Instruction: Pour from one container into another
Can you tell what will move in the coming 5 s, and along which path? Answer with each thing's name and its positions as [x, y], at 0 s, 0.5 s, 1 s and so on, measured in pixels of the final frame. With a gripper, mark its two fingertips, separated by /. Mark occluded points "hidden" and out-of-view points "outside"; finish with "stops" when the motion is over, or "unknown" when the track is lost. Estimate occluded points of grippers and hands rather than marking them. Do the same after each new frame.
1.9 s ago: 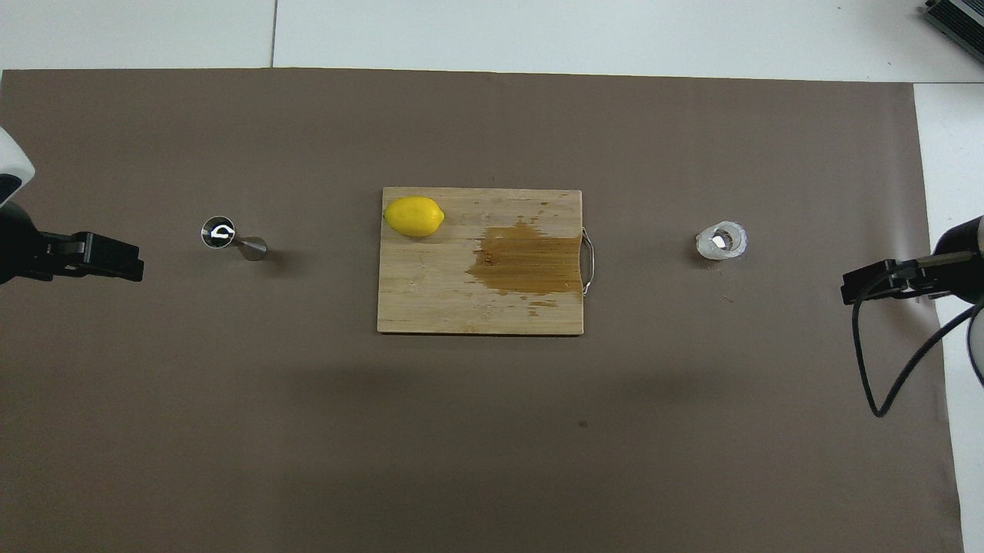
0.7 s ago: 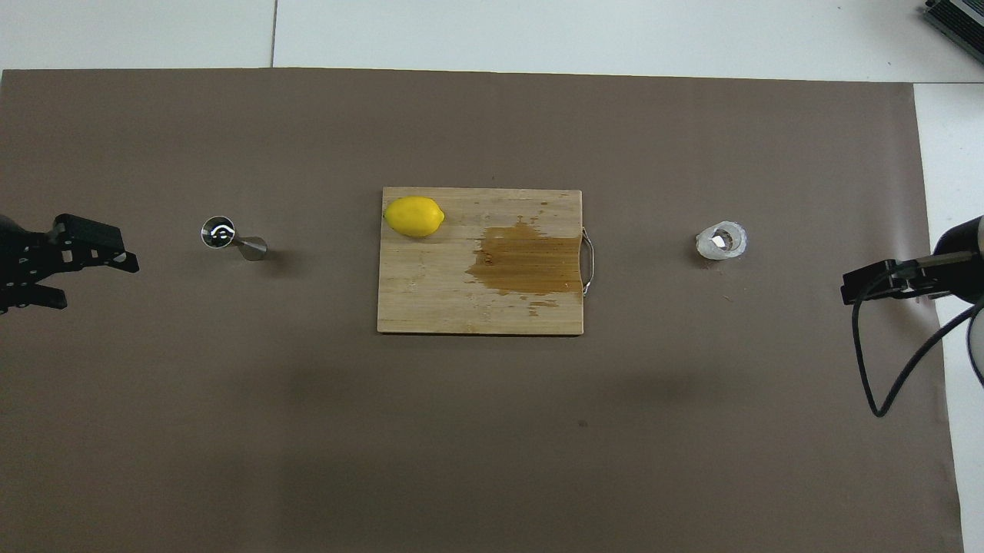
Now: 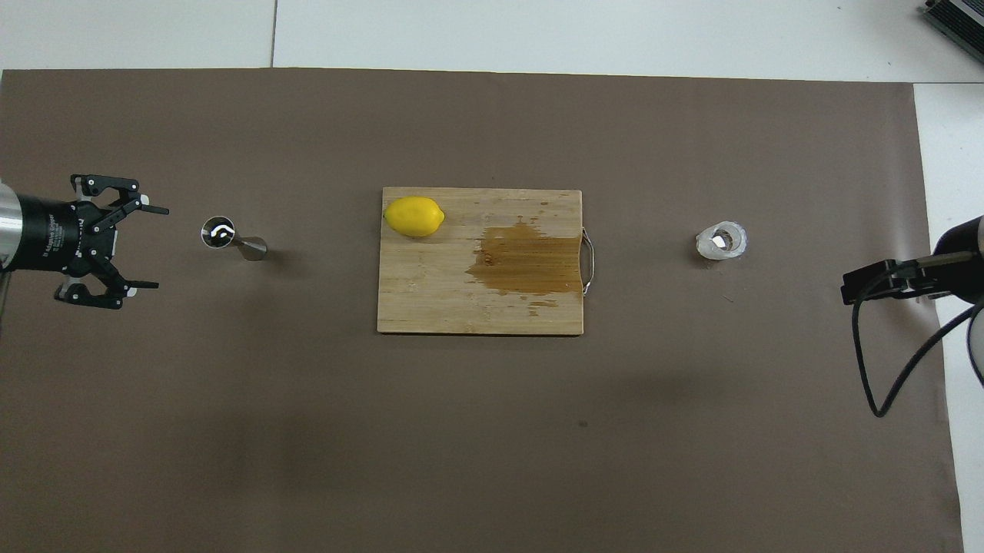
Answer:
robot's left gripper: [163, 212]/[154, 279] [154, 206]/[185, 262] [156, 227]/[203, 261] [191, 238]/[242, 263] [187, 242]/[240, 260] [197, 241]/[250, 256] [194, 225]/[248, 239] [193, 225]/[247, 239] [205, 224]/[244, 234] stops

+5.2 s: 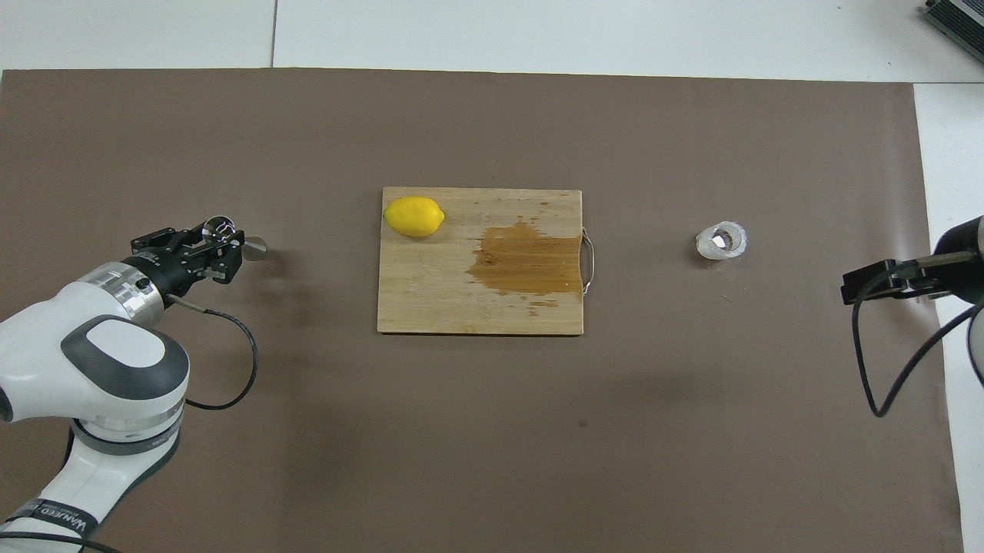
steel jigger: [232, 238] [232, 234] [244, 215] [300, 195] [381, 193] [445, 208] [486, 220] [521, 238] [545, 253] [554, 267] [557, 273]
robot's left gripper: [210, 224]/[239, 232] [210, 222]/[239, 230] [219, 199]/[248, 209] [274, 175]/[303, 191] [374, 176]/[400, 200] [430, 186]/[452, 217] [479, 199]/[500, 228] [516, 217]/[536, 245] [544, 233]/[563, 260] [555, 252]/[572, 279] [555, 254]/[572, 281]

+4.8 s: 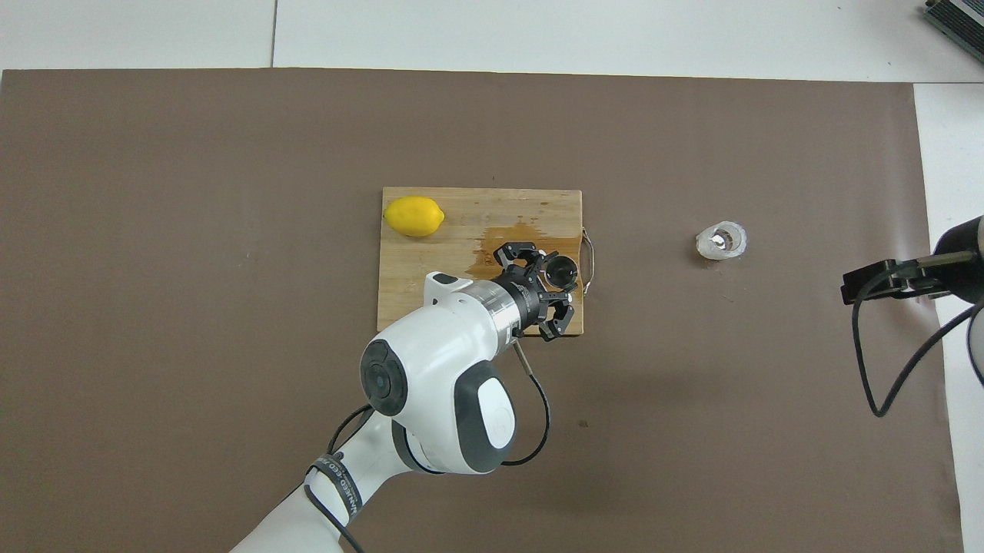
robot's left gripper: [555, 254]/[572, 281] [554, 253]/[572, 282] [543, 243]/[575, 294] [539, 231]/[571, 284] [547, 242]/[570, 302] [516, 239]/[518, 303] [467, 194]/[458, 260] [417, 192]/[388, 251] [347, 209]/[293, 249] [212, 226]/[145, 247] [114, 246]/[43, 258]
robot's right gripper: [930, 289]/[850, 294] [930, 289]/[850, 294] [930, 289]/[850, 294] [930, 289]/[850, 294] [930, 289]/[850, 294] [926, 275]/[851, 295] [916, 237]/[865, 284] [855, 210]/[833, 266] [787, 204]/[773, 257] [747, 213]/[738, 263] [728, 218]/[721, 267]

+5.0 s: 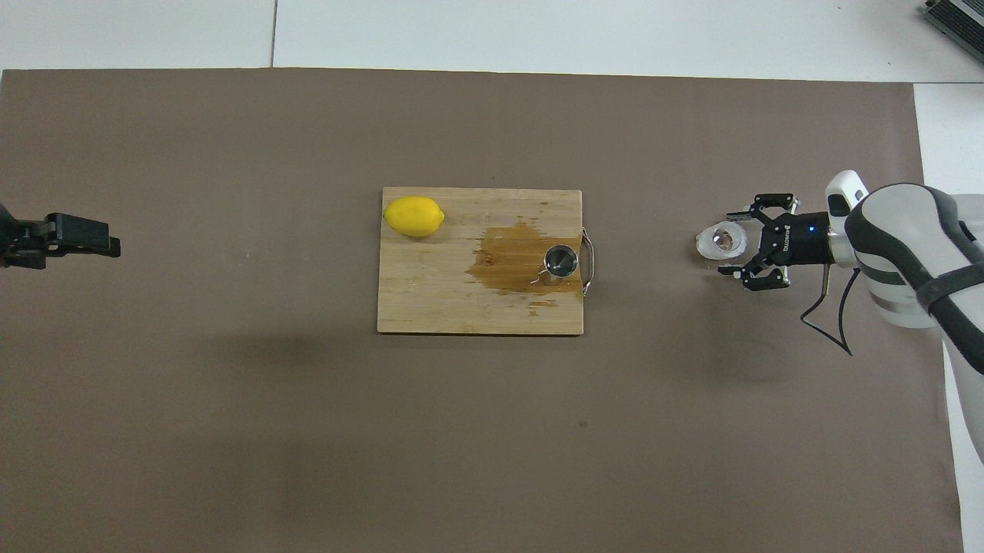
small clear glass: [721, 241] [721, 241] [721, 241] [718, 237] [691, 220] [642, 224] [609, 235] [589, 237] hidden hidden hidden
robot's left gripper: [115, 246]/[44, 258] [89, 252]/[7, 254] [123, 262]/[38, 255] [121, 269]/[38, 263] [117, 277]/[33, 271] stops
robot's right gripper: [729, 218]/[721, 267] [713, 216]/[706, 265] [713, 218]/[706, 267] [708, 228]/[704, 253] [682, 202]/[677, 230] [635, 212]/[633, 244] [609, 220]/[613, 253] [592, 216]/[599, 247] [592, 216]/[601, 246] [585, 218]/[596, 247] [584, 219]/[595, 249]

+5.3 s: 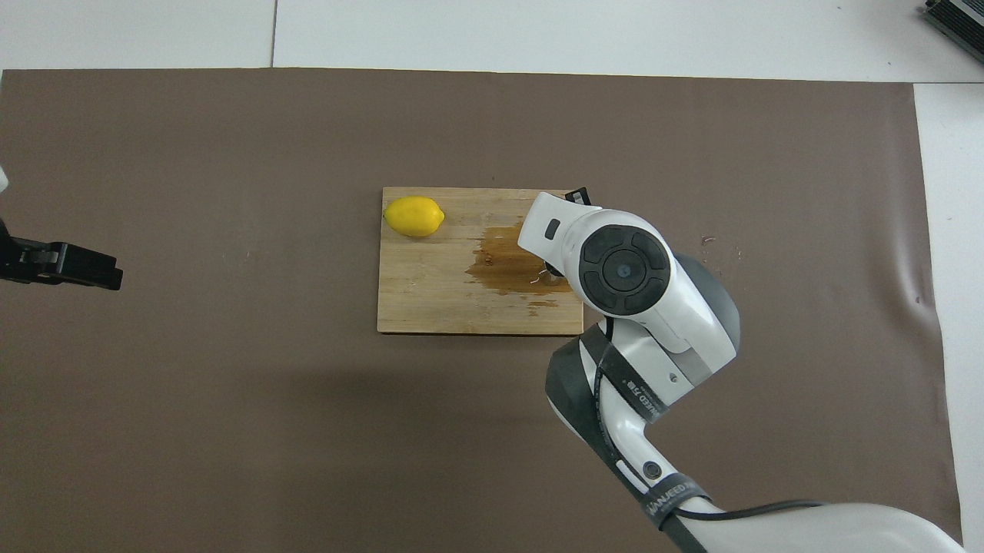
small clear glass: hidden hidden hidden hidden hidden hidden [626, 232] [690, 239] [713, 242] [719, 244] [722, 244]
robot's right gripper: [584, 220]/[595, 249] [584, 221]/[595, 250] [584, 221]/[595, 250] [587, 220]/[598, 249] [583, 223]/[591, 254] [583, 226]/[589, 257] [619, 217]/[622, 249] [685, 226]/[683, 255] [706, 228]/[701, 254] [712, 220]/[704, 263] [727, 216]/[714, 269]

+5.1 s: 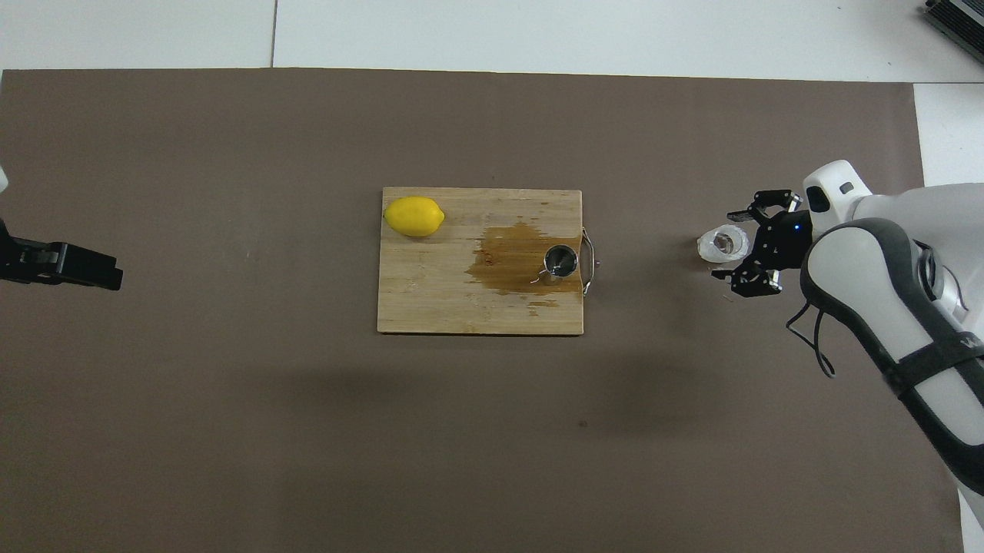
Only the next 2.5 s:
robot's right gripper: [730, 218]/[717, 271] [785, 243]/[755, 291] [818, 290]/[763, 312] [851, 327]/[776, 326] [903, 302]/[823, 296] [927, 302]/[848, 293]

